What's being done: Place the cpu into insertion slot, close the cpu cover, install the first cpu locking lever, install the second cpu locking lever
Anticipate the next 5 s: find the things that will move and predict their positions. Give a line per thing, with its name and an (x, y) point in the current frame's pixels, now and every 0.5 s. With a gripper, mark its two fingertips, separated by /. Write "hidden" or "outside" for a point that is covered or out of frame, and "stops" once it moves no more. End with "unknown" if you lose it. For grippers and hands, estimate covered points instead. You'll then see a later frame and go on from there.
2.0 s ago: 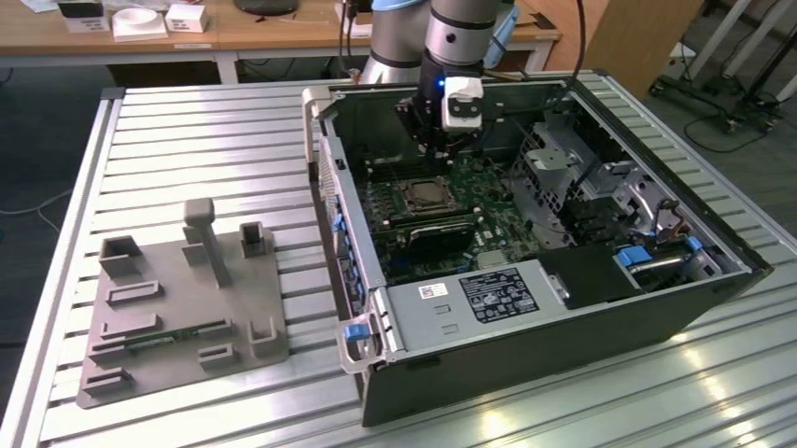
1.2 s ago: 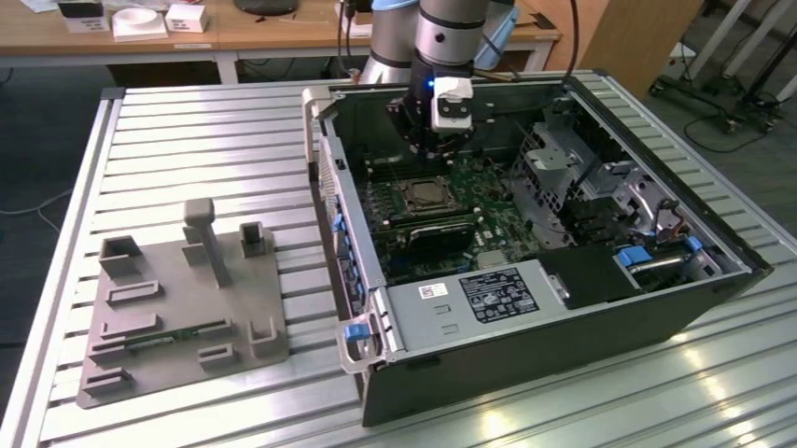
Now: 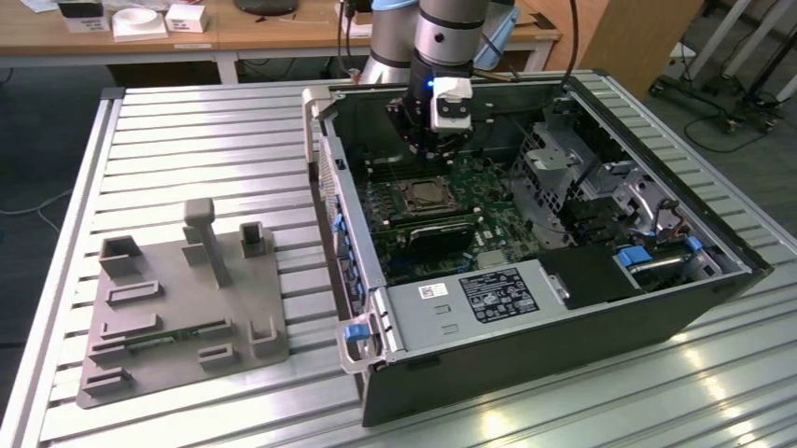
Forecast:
gripper: (422, 170)/(422, 170) (420, 170)/(420, 170) (419, 170)/(419, 170) (419, 170)/(419, 170) (419, 170)/(419, 170) (419, 169)/(419, 169) (412, 170)/(412, 170) (404, 172)/(404, 172) (399, 173)/(398, 173) stops

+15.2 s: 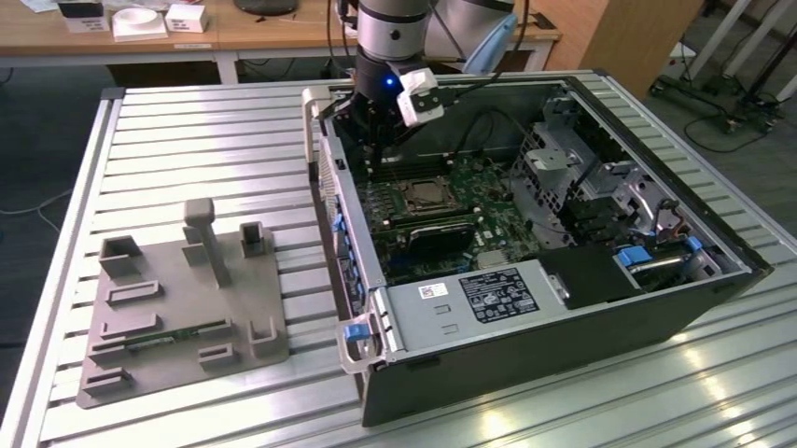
metal cpu locking lever: (389, 173) (389, 173) (389, 173) (389, 173) (389, 172) (391, 171) (393, 169) (396, 168) (398, 167) stops
gripper: (377, 167)/(377, 167) (377, 167)/(377, 167) (377, 166)/(377, 166) (376, 165)/(376, 165) (376, 163)/(376, 163) (381, 160)/(381, 160) (385, 159)/(385, 159) (389, 159)/(389, 159) (393, 158)/(393, 158) (396, 157)/(396, 157) (400, 157)/(400, 157)

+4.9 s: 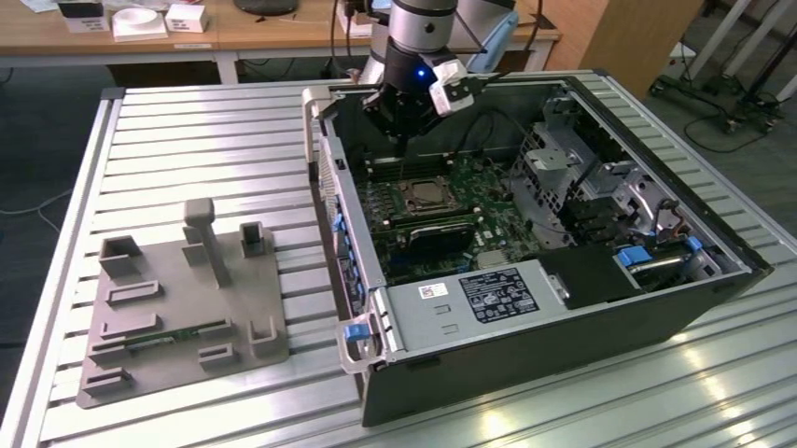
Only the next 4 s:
metal cpu locking lever: (402, 165) (410, 167) (417, 169) stops
gripper: (399, 157)/(399, 157) (402, 156)/(402, 156) (405, 156)/(405, 156) (408, 157)/(408, 157) (410, 159)/(410, 159) stops

